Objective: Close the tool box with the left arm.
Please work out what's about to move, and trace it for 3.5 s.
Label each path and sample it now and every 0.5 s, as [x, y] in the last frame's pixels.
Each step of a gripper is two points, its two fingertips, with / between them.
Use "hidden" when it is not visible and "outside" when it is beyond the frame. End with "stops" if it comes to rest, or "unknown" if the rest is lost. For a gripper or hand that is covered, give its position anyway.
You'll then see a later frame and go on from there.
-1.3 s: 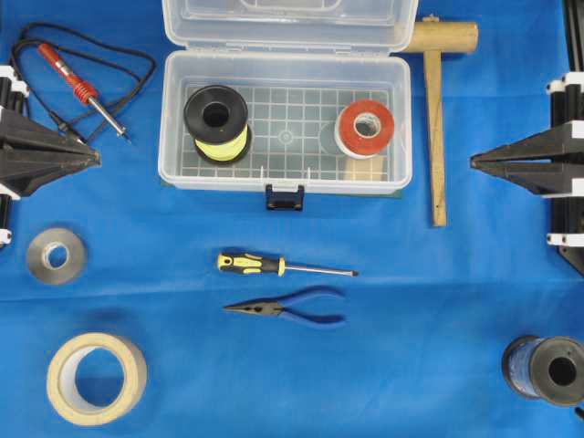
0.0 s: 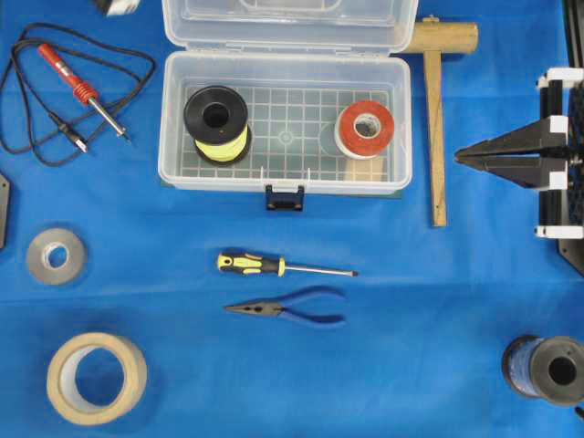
clear plastic tool box: [287, 96] [287, 96] [287, 96] [288, 97] [291, 98] [291, 104] [287, 113] [287, 113]
left gripper: outside outside outside outside outside [213, 121]/[214, 179] [178, 156]/[176, 217] [120, 157]/[112, 220]
right gripper: [454, 153]/[454, 159] [452, 148]/[452, 153] [450, 143]/[450, 149] stops

